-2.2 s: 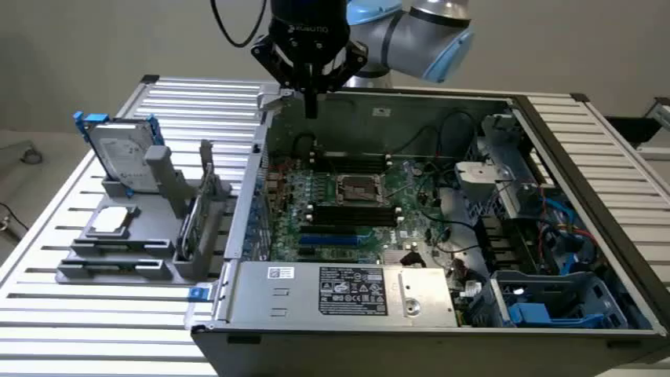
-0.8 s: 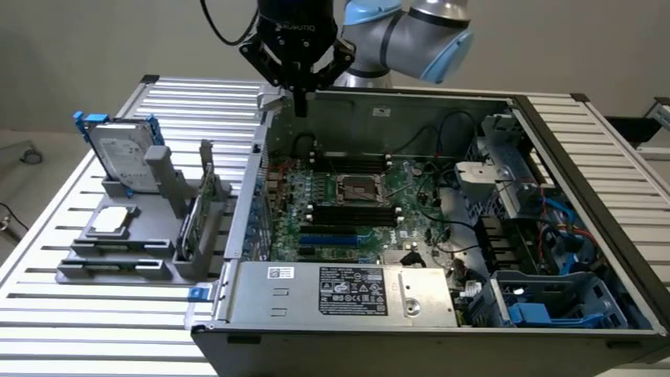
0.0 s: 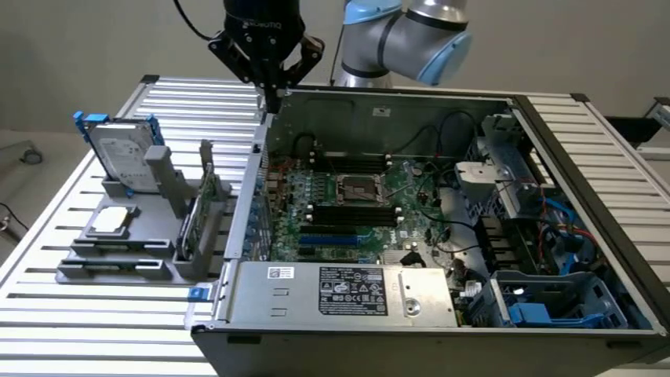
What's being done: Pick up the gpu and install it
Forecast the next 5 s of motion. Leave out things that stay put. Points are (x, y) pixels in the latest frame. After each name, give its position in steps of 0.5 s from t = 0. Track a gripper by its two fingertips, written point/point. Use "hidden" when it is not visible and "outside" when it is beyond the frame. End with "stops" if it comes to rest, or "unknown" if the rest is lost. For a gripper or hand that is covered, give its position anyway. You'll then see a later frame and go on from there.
gripper: (273, 109)/(273, 109) (256, 108)/(256, 108) (240, 106)/(239, 106) (222, 105)/(221, 105) (204, 104)/(203, 104) (187, 104)/(186, 103) (180, 105)/(180, 105) (177, 107)/(177, 107) (176, 109)/(176, 109) (176, 112)/(176, 112) (178, 115)/(177, 115)

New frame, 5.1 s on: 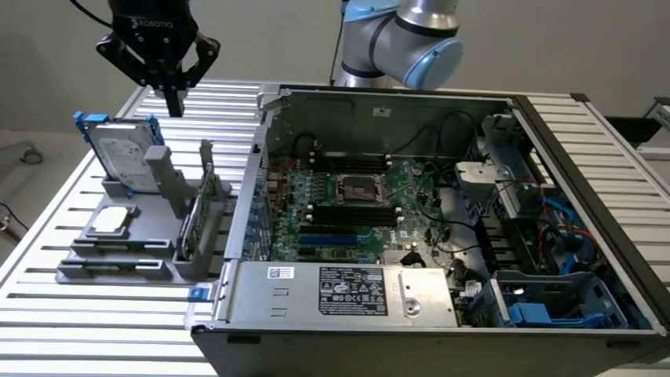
gripper: (178, 115)/(177, 115) (178, 115)/(177, 115) (178, 115)/(177, 115) (183, 115)/(172, 115) (186, 117)/(170, 117) (187, 123)/(171, 123) (187, 130)/(171, 130) (187, 141)/(170, 141) (190, 152)/(166, 152) (190, 162)/(163, 162) (191, 171)/(163, 171)

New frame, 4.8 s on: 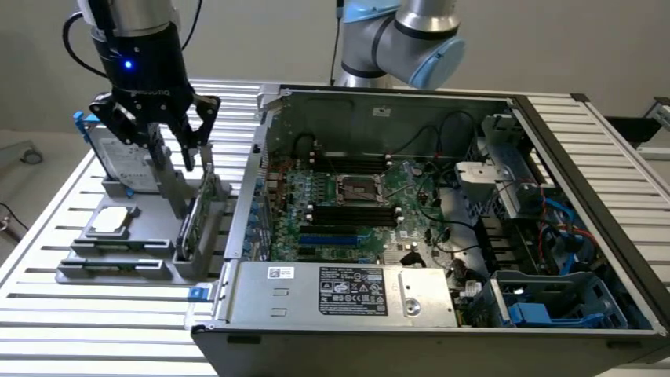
gripper: (190, 168)/(163, 168) (191, 175)/(164, 175) (193, 180)/(166, 179) (194, 185)/(168, 183) (197, 190)/(172, 188) (198, 194)/(174, 192) (200, 199)/(175, 197) (201, 203)/(177, 201) (203, 206)/(179, 205) stops

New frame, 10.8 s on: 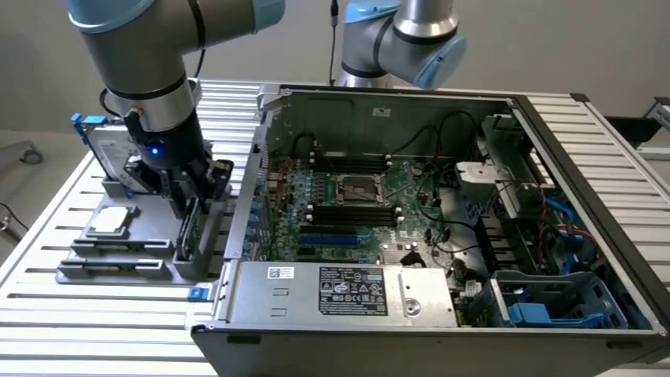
graphics card: (196, 217) (196, 217) (195, 217) (195, 217) (195, 217) (195, 216) (192, 212) (189, 205) (183, 196) (181, 185) (182, 174)
gripper: (207, 210)/(184, 209) (204, 210)/(187, 209) (201, 210)/(190, 209) (201, 210)/(190, 209) (201, 210)/(190, 209) (201, 209)/(190, 208) (199, 204)/(188, 203) (195, 194)/(184, 194) (192, 183)/(179, 183) (187, 171)/(175, 171) (186, 159)/(173, 158)

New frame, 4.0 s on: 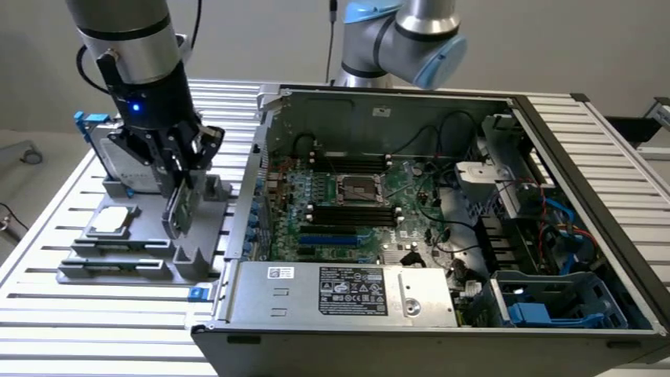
graphics card: (183, 196) (181, 185) (182, 174) (190, 163) (203, 153) (215, 142) (234, 133) (254, 125) (275, 127) (295, 130) (315, 134)
gripper: (192, 183)/(179, 183) (187, 171)/(175, 171) (186, 159)/(173, 158) (196, 146)/(183, 145) (210, 132)/(196, 131) (226, 117)/(211, 116) (242, 104)/(227, 103) (262, 103)/(248, 102) (283, 104)/(268, 103) (303, 107)/(289, 106) (324, 115)/(309, 114)

